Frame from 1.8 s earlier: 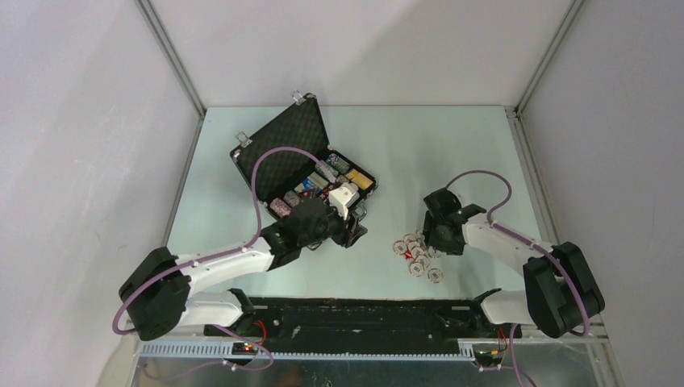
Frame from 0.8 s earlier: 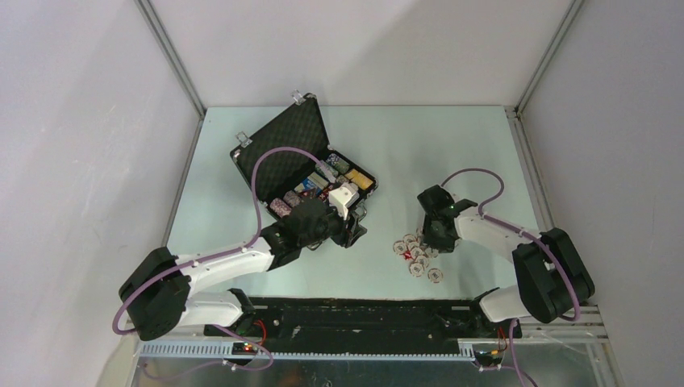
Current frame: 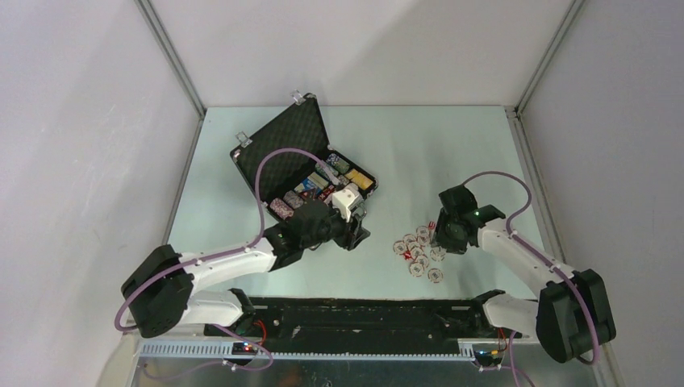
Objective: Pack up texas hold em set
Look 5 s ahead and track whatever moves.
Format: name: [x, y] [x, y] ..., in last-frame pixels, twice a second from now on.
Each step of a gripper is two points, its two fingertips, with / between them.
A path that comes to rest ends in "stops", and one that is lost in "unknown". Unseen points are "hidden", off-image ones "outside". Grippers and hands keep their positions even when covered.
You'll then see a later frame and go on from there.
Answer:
white poker chip: hidden [413, 229] [404, 227] [403, 226] [389, 206] hidden hidden hidden hidden hidden hidden
robot's left gripper: [358, 221]/[370, 232] [385, 222]/[398, 234] [395, 221]/[406, 230] [401, 227]/[404, 230] [399, 223]/[399, 223] [357, 181]/[357, 181] [334, 172]/[334, 172] [338, 173]/[338, 173] [333, 178]/[335, 179] [329, 175]/[337, 181] [325, 171]/[341, 179]
robot's right gripper: [434, 245]/[446, 249] [412, 223]/[421, 230] [400, 221]/[408, 229] [399, 219]/[407, 227] [405, 209]/[420, 225] [438, 211]/[455, 228] [437, 215]/[455, 230] [435, 216]/[454, 231] [434, 215]/[453, 230] [435, 216]/[455, 231] [443, 234]/[470, 248]

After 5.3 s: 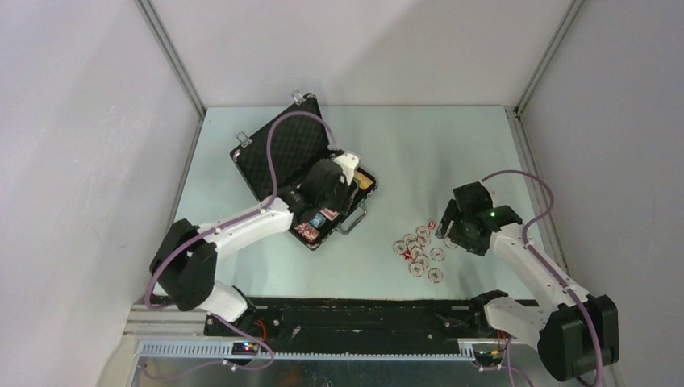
white poker chip: [437, 254] [437, 254] [437, 254] [437, 254] [438, 254] [437, 250] [431, 238] [452, 259] [467, 272] hidden hidden
robot's left gripper: [336, 192]/[351, 200] [337, 201]/[353, 210] [341, 196]/[356, 205] [341, 197]/[356, 206] [342, 197]/[356, 206] [354, 203]/[367, 213] [401, 231]/[408, 237] [412, 231]/[418, 234] [405, 237]/[413, 240] [385, 228]/[396, 236] [379, 226]/[391, 234]
robot's right gripper: [441, 237]/[467, 248] [429, 247]/[451, 255] [429, 250]/[448, 257] [432, 250]/[446, 256] [433, 250]/[445, 255] [436, 247]/[446, 252] [426, 231]/[435, 237] [425, 226]/[431, 231] [439, 226]/[461, 244] [456, 252]/[482, 271] [458, 269]/[466, 275]

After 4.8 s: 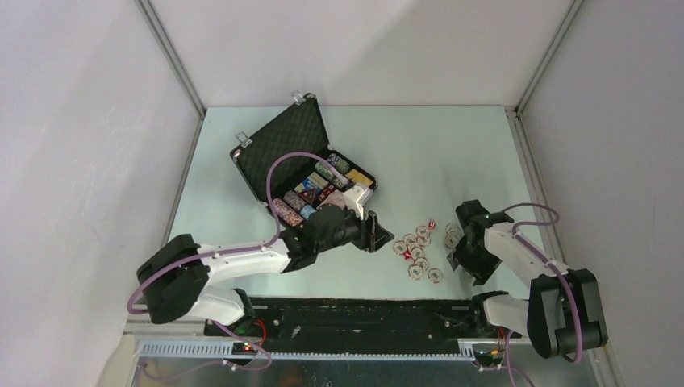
white poker chip: hidden [466, 267] [466, 262] [460, 259] [439, 256] [438, 255] [435, 252] [436, 252] [431, 246] [416, 237] [392, 228]
robot's left gripper: [381, 227]/[393, 234] [378, 226]/[390, 233] [378, 226]/[390, 233] [377, 225]/[388, 233] [377, 226]/[388, 233] [377, 225]/[388, 233] [376, 225]/[387, 233] [376, 226]/[388, 234] [387, 236]/[397, 243] [408, 238]/[416, 241] [382, 225]/[395, 229]
robot's right gripper: [456, 269]/[474, 282] [455, 265]/[465, 272] [459, 255]/[474, 268] [456, 254]/[466, 262] [433, 249]/[446, 259] [432, 251]/[447, 261] [429, 248]/[444, 257] [431, 248]/[441, 254] [435, 244]/[445, 250] [426, 235]/[434, 242] [413, 221]/[431, 230]

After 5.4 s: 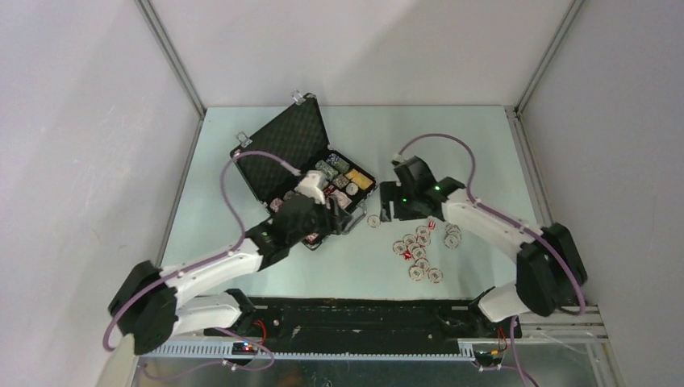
white poker chip: [374, 221] [374, 221] [374, 221] [376, 229] [378, 237] [381, 241] [383, 241] [382, 241] [382, 241] [376, 242] [369, 244]
robot's left gripper: [336, 213]/[351, 216] [291, 217]/[307, 216] [291, 220]/[307, 219] [290, 226]/[313, 222] [319, 243]/[338, 242] [327, 246]/[347, 246] [321, 238]/[340, 236] [317, 241]/[337, 239] [318, 244]/[339, 242] [336, 248]/[356, 248] [354, 251]/[370, 249]
robot's right gripper: [382, 218]/[405, 216] [360, 221]/[379, 212] [366, 223]/[381, 215] [367, 223]/[376, 219] [374, 242]/[381, 239] [373, 242]/[388, 238] [377, 241]/[401, 235] [374, 242]/[389, 238] [377, 241]/[388, 238] [369, 242]/[379, 242] [364, 243]/[373, 243]

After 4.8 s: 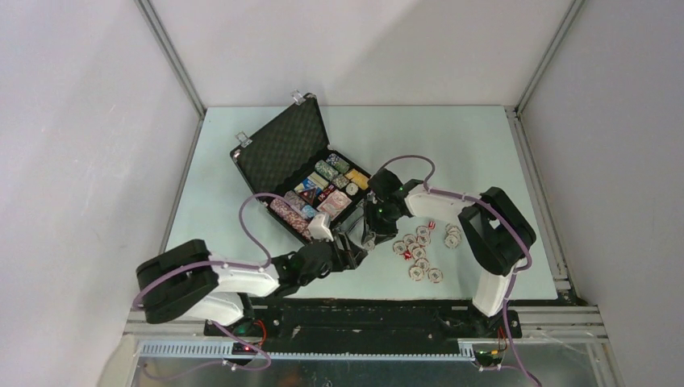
white poker chip: [370, 244] [367, 244] hidden hidden hidden [290, 262] [290, 262] hidden hidden hidden [328, 269]
robot's left gripper: [349, 253]/[366, 251] [358, 252]/[370, 250] [327, 247]/[346, 245] [274, 268]/[302, 262] [273, 269]/[295, 264] [279, 262]/[296, 259] [285, 261]/[298, 259] [294, 266]/[312, 264] [291, 261]/[304, 260] [310, 265]/[320, 266] [342, 262]/[356, 266]
robot's right gripper: [364, 242]/[374, 243] [363, 243]/[371, 244] [372, 237]/[383, 237] [377, 232]/[390, 230] [379, 238]/[392, 235] [379, 240]/[391, 237] [378, 241]/[390, 239] [379, 244]/[391, 241] [380, 243]/[391, 241] [382, 244]/[394, 242] [392, 255]/[406, 253]

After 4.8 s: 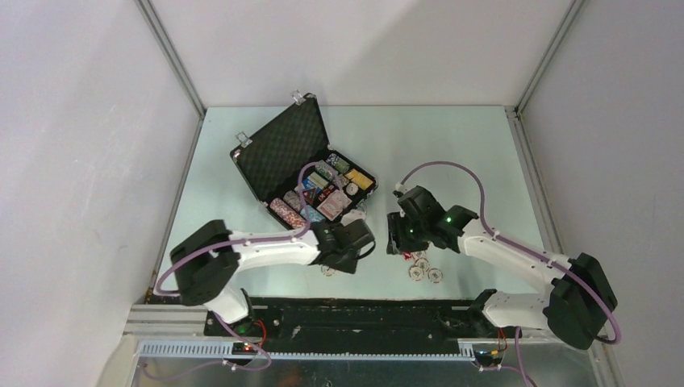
robot's left gripper: [342, 264]/[351, 267] [319, 262]/[345, 269] [313, 271]/[335, 277] [322, 269]/[337, 274] [323, 267]/[338, 271] [328, 265]/[339, 269] [330, 265]/[340, 268] [332, 264]/[337, 265] [318, 258]/[341, 265] [321, 262]/[340, 269] [327, 263]/[343, 270]
robot's right gripper: [388, 251]/[401, 249] [394, 255]/[408, 254] [394, 255]/[407, 253] [393, 257]/[407, 256] [391, 258]/[405, 257] [388, 262]/[401, 262] [375, 262]/[388, 263] [366, 259]/[378, 262] [364, 259]/[378, 262] [371, 256]/[384, 259] [377, 254]/[391, 257]

